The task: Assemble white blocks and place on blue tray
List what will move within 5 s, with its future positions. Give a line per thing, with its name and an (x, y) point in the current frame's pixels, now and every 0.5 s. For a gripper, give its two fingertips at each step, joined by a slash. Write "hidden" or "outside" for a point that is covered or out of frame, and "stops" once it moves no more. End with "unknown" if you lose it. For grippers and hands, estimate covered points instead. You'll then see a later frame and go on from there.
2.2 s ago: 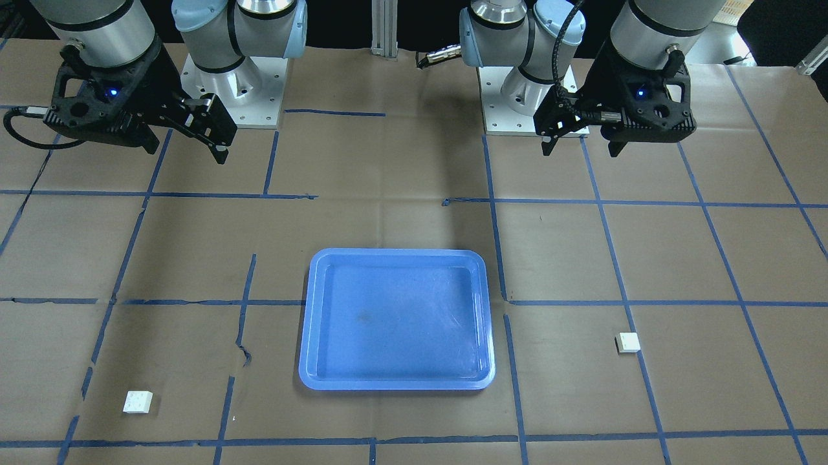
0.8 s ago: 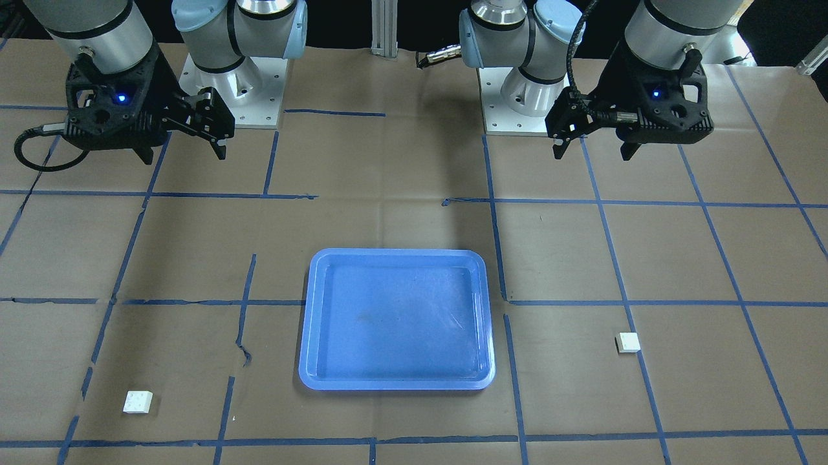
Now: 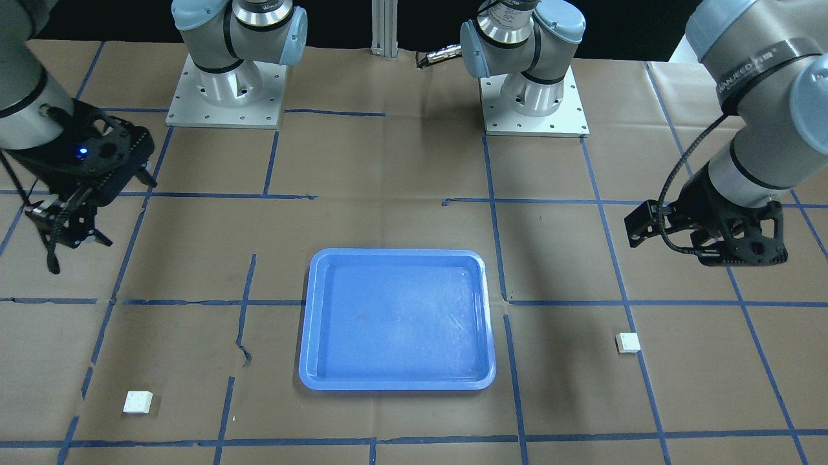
white block: (137, 402) (137, 402) (137, 402) (137, 402) (137, 402) (137, 402) (137, 401) (139, 398) (139, 397) (137, 391) (142, 362)
white block: (627, 342) (627, 342) (627, 342) (627, 342) (627, 342) (626, 341) (600, 336) (506, 316) (430, 305) (409, 312) (410, 310)
robot's left gripper: (688, 237)/(630, 238) (689, 299)/(636, 298) (668, 341)/(619, 339) (649, 350)/(604, 348) (644, 345)/(606, 343) (634, 341)/(617, 340) (604, 331)/(585, 328) (490, 312)/(474, 300) (432, 316)/(425, 300) (404, 319)/(404, 302) (406, 317)/(405, 300)
robot's right gripper: (155, 188)/(113, 240) (62, 266)/(34, 333) (44, 310)/(19, 377) (70, 346)/(49, 407) (111, 367)/(95, 424) (133, 365)/(120, 419) (146, 363)/(134, 416) (147, 368)/(135, 417) (147, 386)/(141, 409) (136, 387)/(130, 409) (134, 364)/(127, 386)

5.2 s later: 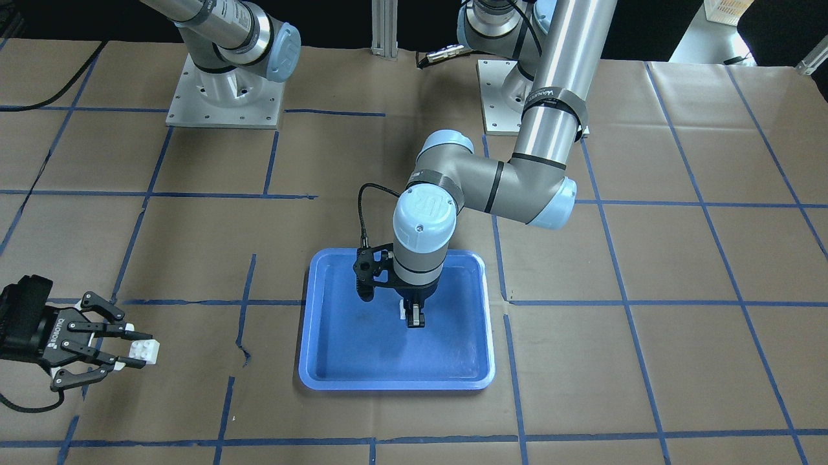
white block: (144, 350) (180, 338) (217, 326) (254, 314) (318, 309) (367, 306) (374, 310) (380, 311) (386, 310) (391, 310) (393, 308)
robot's left gripper: (410, 318)/(409, 301) (414, 325)/(411, 293) (430, 298)/(424, 252) (483, 230)/(466, 181) (533, 190)/(483, 157) (554, 167)/(493, 160) (555, 172)/(494, 169) (556, 178)/(495, 175) (556, 182)/(494, 179) stops
robot's right gripper: (150, 344)/(144, 366) (185, 319)/(180, 340) (213, 312)/(209, 332) (274, 305)/(271, 325) (353, 300)/(349, 318) (375, 298)/(371, 314) (379, 300)/(376, 317) (388, 306)/(385, 323) (394, 304)/(391, 320) (397, 301)/(395, 318) (400, 299)/(397, 316)

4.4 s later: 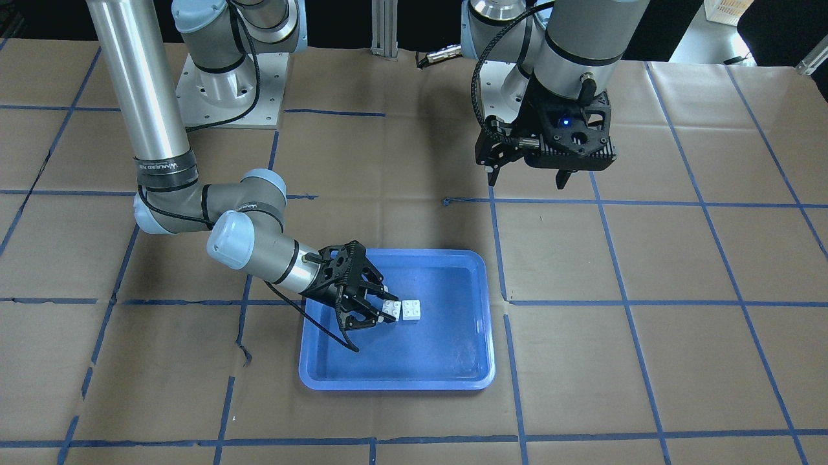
robot's right gripper: (397, 301)/(394, 318) (399, 300)/(397, 317) (400, 299)/(397, 316) (400, 299)/(398, 315) (400, 298)/(397, 316) (400, 298)/(397, 317) (399, 295)/(395, 321) (381, 292)/(365, 338) (330, 286)/(299, 330) (274, 266)/(229, 302) (244, 229)/(187, 248)

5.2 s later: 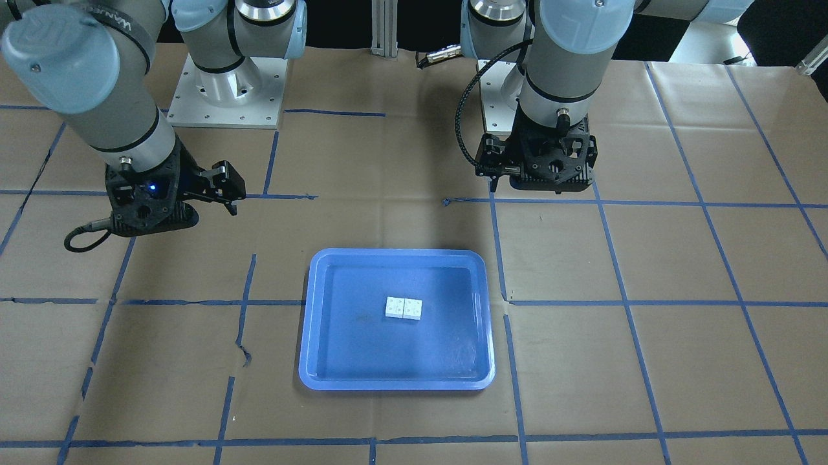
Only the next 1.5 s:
robot's right gripper: (234, 213)/(174, 223) (228, 169)/(165, 168) (230, 158)/(167, 156) (231, 159)/(167, 156)

